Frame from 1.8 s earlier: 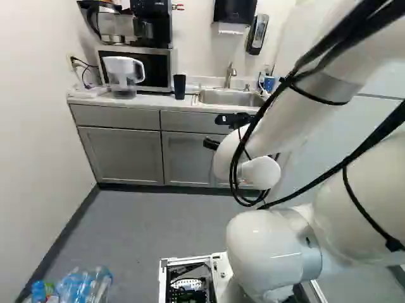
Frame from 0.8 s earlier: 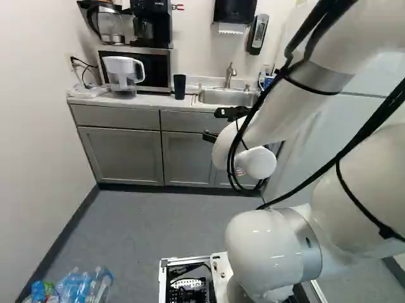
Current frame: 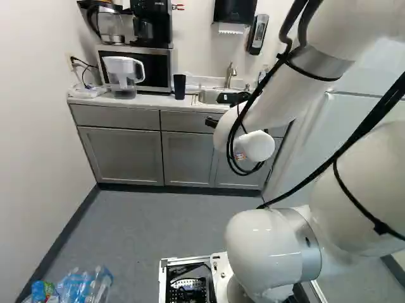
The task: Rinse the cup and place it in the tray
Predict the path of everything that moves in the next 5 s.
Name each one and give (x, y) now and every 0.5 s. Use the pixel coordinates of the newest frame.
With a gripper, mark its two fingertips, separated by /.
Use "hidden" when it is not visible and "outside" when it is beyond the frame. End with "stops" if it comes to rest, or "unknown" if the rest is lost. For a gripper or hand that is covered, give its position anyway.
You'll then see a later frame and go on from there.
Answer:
black two-finger gripper: (209, 118)/(252, 122) (213, 114)/(255, 118) (216, 110)/(257, 113) (217, 104)/(258, 107) (217, 96)/(259, 100) (218, 89)/(259, 93) (218, 81)/(259, 85) (219, 77)/(259, 80) (220, 73)/(260, 76) (221, 69)/(261, 72) (222, 66)/(261, 69)

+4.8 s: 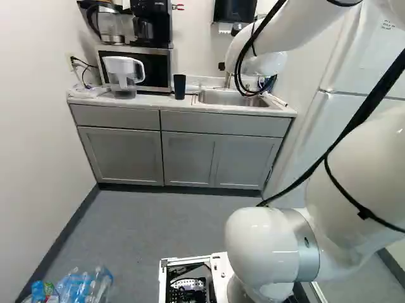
metal faucet lever: hidden hidden hidden (230, 66) (227, 66) (222, 66) (219, 66) (223, 67) (234, 68) (244, 70) (251, 70)
dark navy plastic cup: (180, 87) (180, 87) (180, 87) (178, 87) (171, 88) (162, 90) (155, 92) (159, 92) (166, 93) (174, 94) (178, 96)

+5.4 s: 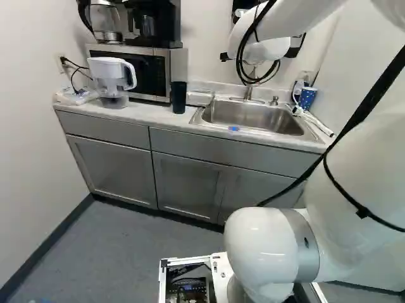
dark navy plastic cup: (178, 97) (176, 100) (174, 103) stops
black two-finger gripper: (223, 59)/(262, 62) (223, 59)/(262, 62) (223, 59)/(262, 62) (224, 59)/(262, 63) (224, 60)/(262, 63) (224, 61)/(261, 64) (225, 66)/(261, 69) (227, 71)/(261, 73) (229, 72)/(262, 74) (231, 71)/(263, 74) (232, 71)/(264, 73)

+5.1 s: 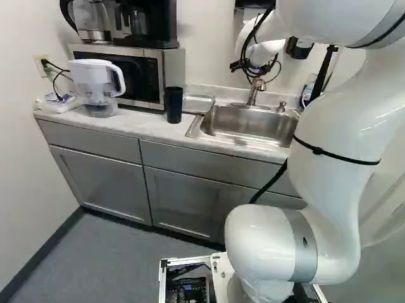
black two-finger gripper: (232, 71)/(265, 73) (234, 66)/(266, 69) (234, 66)/(266, 69) (234, 66)/(266, 69) (231, 66)/(263, 69) (225, 67)/(257, 70) (219, 75)/(253, 77) (216, 86)/(250, 88) (216, 95)/(251, 97) (224, 100)/(258, 101) (230, 101)/(264, 103)

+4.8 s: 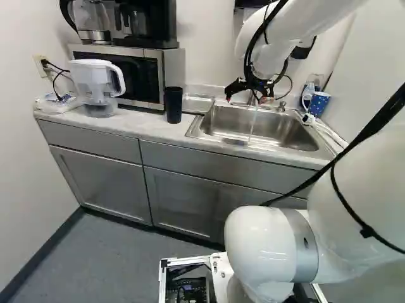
black two-finger gripper: (228, 101)/(263, 102) (232, 102)/(267, 103) (236, 103)/(271, 104) (228, 103)/(263, 104) (219, 103)/(255, 104) (209, 103)/(243, 103) (198, 102)/(231, 101) (187, 102)/(218, 100) (175, 102)/(206, 99) (163, 102)/(195, 98) (159, 100)/(191, 98)

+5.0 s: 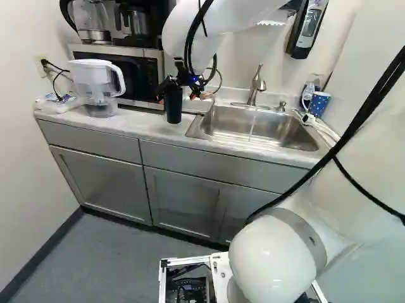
black two-finger gripper: (159, 100)/(191, 98) (158, 102)/(191, 100) (158, 105)/(190, 102) (157, 106)/(188, 104) (156, 107)/(188, 104) (155, 107)/(188, 105) (155, 107)/(188, 105) (155, 106)/(188, 105) (157, 106)/(186, 105) (161, 106)/(182, 104) (163, 105)/(180, 104)

